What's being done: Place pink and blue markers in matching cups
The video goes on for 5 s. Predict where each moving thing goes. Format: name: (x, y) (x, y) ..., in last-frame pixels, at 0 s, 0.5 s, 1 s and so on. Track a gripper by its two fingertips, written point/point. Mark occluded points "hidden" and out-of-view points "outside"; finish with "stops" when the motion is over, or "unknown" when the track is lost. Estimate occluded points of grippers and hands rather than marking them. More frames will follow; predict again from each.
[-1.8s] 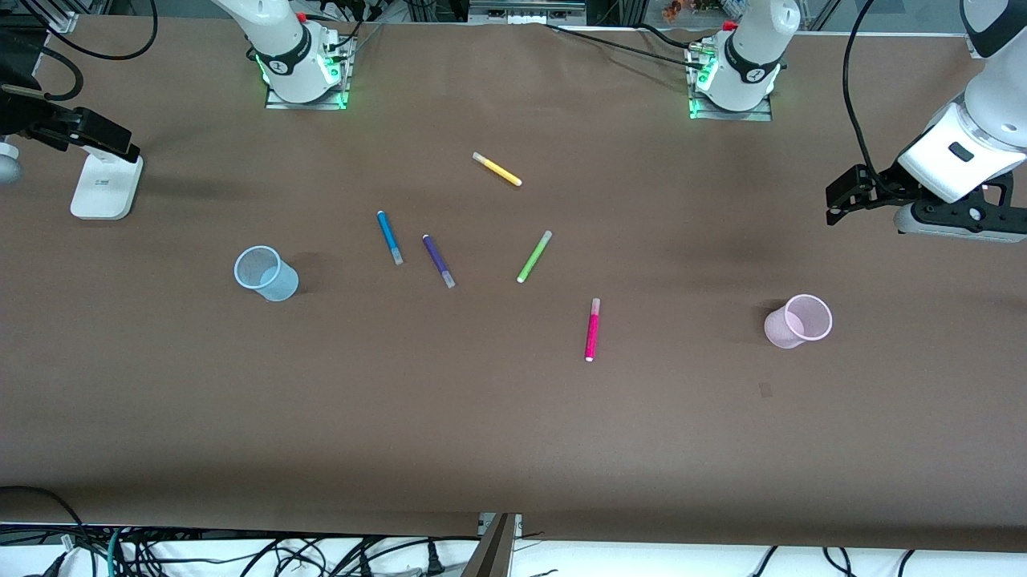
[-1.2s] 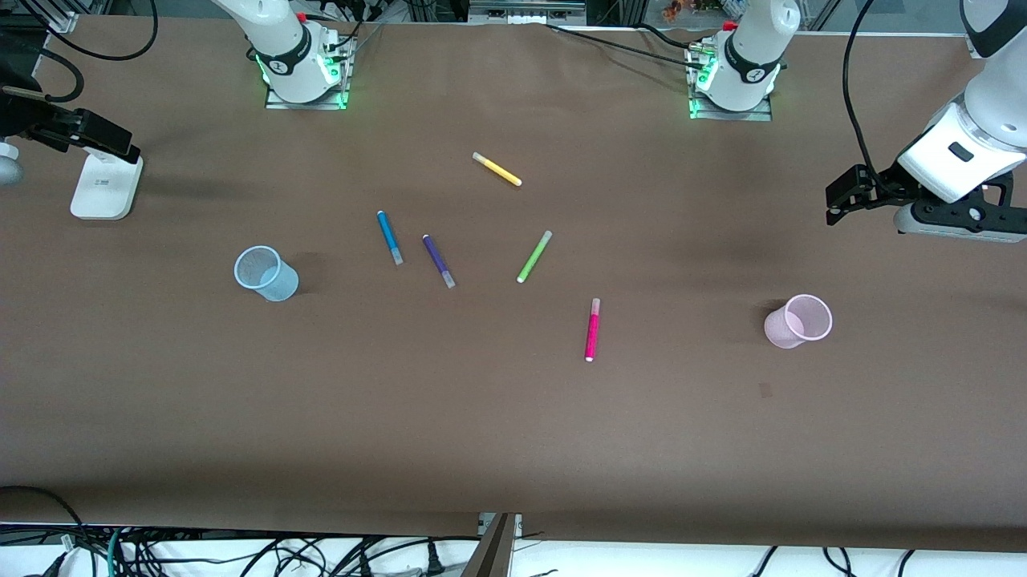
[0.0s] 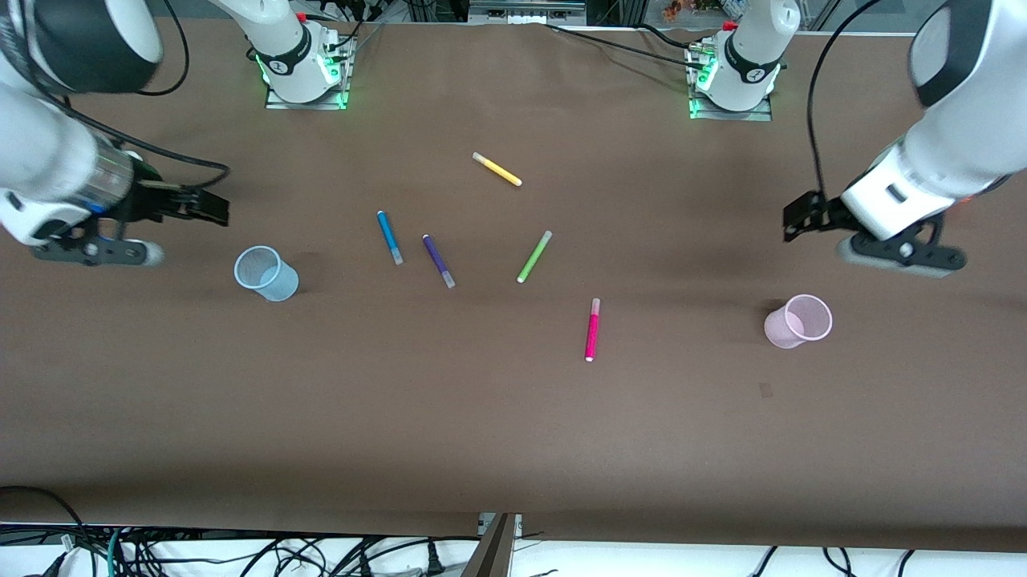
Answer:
blue marker: (388, 237) (388, 237) (388, 237) hidden hidden hidden hidden hidden hidden hidden (319, 250)
pink marker: (592, 329) (592, 329) (592, 329) (592, 329) (592, 329) (592, 329) (607, 328) (638, 326) (700, 321) hidden hidden
robot's left gripper: (788, 236)/(848, 246) (705, 303)/(757, 315) (614, 317)/(660, 336) (599, 309)/(639, 327) (573, 293)/(612, 307) (575, 294)/(612, 307) (591, 300)/(598, 303) (634, 293)/(642, 296) (729, 286)/(737, 292) (821, 284)/(828, 292) (874, 285)/(881, 293)
robot's right gripper: (162, 216)/(222, 220) (252, 250)/(305, 248) (326, 268)/(374, 260) (363, 270)/(406, 261) (369, 259)/(409, 252) (370, 255)/(404, 249) (373, 256)/(405, 250) (385, 255)/(397, 253) (390, 258)/(397, 256) (379, 271)/(387, 269) (326, 260)/(333, 254)

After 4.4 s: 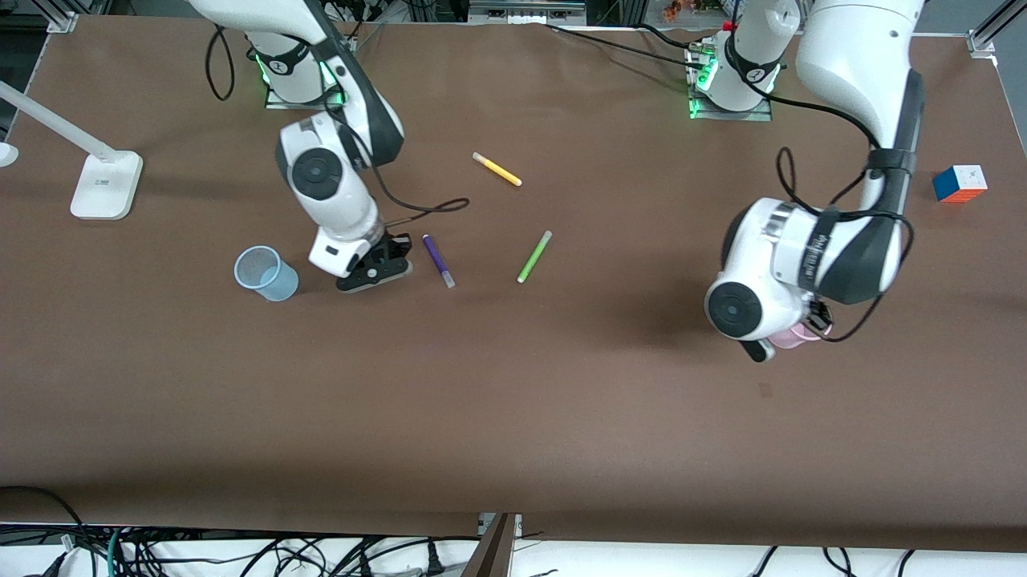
blue marker: hidden (319, 250) (295, 249) (274, 245) (255, 244) (252, 248) (262, 265) (266, 274) stops
robot's left gripper: (811, 283)/(817, 291) (874, 286)/(880, 294) (863, 288)/(870, 297) (851, 281)/(874, 311) (808, 267)/(853, 299) (771, 284)/(823, 304) (831, 307)/(898, 324) (880, 285)/(950, 291) (860, 220)/(928, 226) stops
robot's right gripper: (384, 271)/(392, 268) (330, 260)/(337, 254) (303, 261)/(306, 253) (292, 256)/(293, 247) (277, 251)/(277, 242) (273, 254)/(274, 246) (267, 270)/(269, 250) (234, 297)/(247, 249) (201, 284)/(229, 249) (212, 248)/(257, 239) (154, 188)/(211, 190)

